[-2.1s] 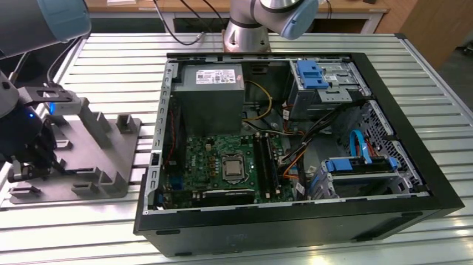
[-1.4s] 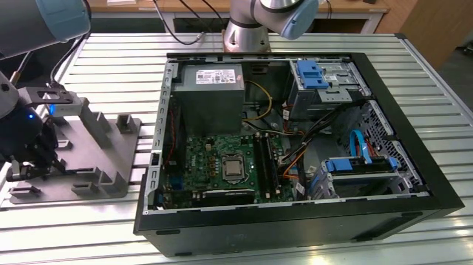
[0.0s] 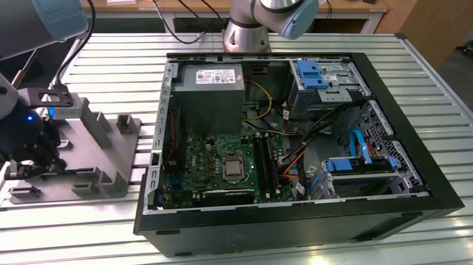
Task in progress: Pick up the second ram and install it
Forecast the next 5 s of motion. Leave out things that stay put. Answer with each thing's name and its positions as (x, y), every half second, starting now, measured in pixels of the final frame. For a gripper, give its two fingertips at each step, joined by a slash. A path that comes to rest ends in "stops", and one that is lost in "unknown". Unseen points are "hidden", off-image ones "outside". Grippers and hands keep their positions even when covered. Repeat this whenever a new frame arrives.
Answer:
gripper: (61, 176)/(61, 177) (61, 176)/(61, 177) (61, 176)/(61, 177) (61, 177)/(61, 177) (62, 175)/(60, 178) (63, 171)/(59, 182) (63, 171)/(58, 183) (63, 170)/(58, 183) (64, 172)/(60, 184) (66, 174)/(61, 186) (66, 175)/(63, 187)

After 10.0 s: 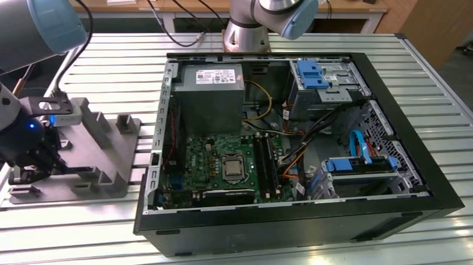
dark RAM stick: (58, 172) (57, 171) (56, 170) (55, 170) (55, 169) (54, 168) (53, 167) (52, 166) stops
gripper: (62, 179)/(62, 180) (62, 178)/(61, 180) (61, 177)/(60, 179) (60, 177)/(60, 179) (59, 176)/(59, 178) (59, 175)/(58, 177) (58, 174)/(57, 176) (57, 173)/(56, 175) stops

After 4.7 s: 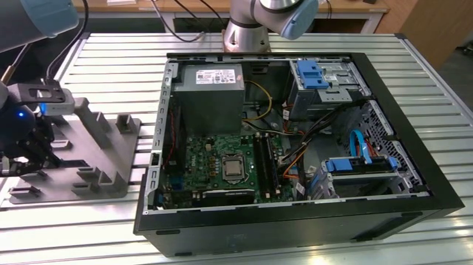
dark RAM stick: (50, 165) (49, 164) (48, 163) (48, 162) (47, 162) (46, 161) (45, 160) (45, 159) (44, 158) stops
gripper: (55, 172)/(55, 174) (54, 171)/(53, 173) (53, 170)/(53, 172) (52, 170)/(52, 171) (51, 169)/(51, 171) (51, 168)/(50, 170) (49, 167)/(49, 169) (48, 166)/(48, 168) (47, 165)/(46, 167) stops

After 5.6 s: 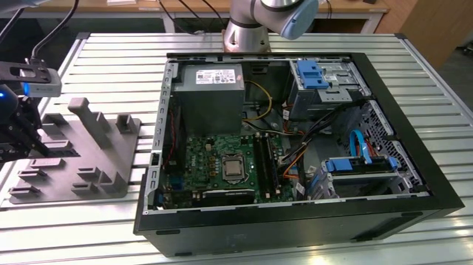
dark RAM stick: (41, 155) (39, 154) (38, 153) (37, 152) (35, 150) (34, 149) (33, 148) (33, 147) (31, 146) (30, 144) (28, 143)
gripper: (43, 162)/(42, 164) (42, 161)/(41, 163) (40, 160)/(40, 162) (39, 159)/(39, 161) (38, 158)/(37, 160) (37, 157)/(36, 159) (36, 156)/(35, 158) (35, 155)/(34, 157) (33, 154)/(33, 156) (32, 153)/(31, 155) (30, 152)/(29, 154)

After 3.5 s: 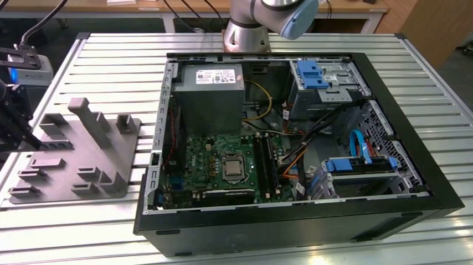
dark RAM stick: (33, 147) (31, 146) (30, 144) (28, 143) (27, 141) (25, 139) (23, 136) (21, 134) (19, 133) (17, 131) (16, 129)
gripper: (35, 155)/(34, 157) (33, 154)/(33, 156) (32, 153)/(31, 155) (30, 152)/(29, 154) (28, 149)/(27, 151) (25, 147)/(24, 149) (22, 145)/(21, 147) (20, 143)/(19, 145) (17, 141)/(16, 143) (15, 139)/(14, 141) (13, 138)/(12, 140)

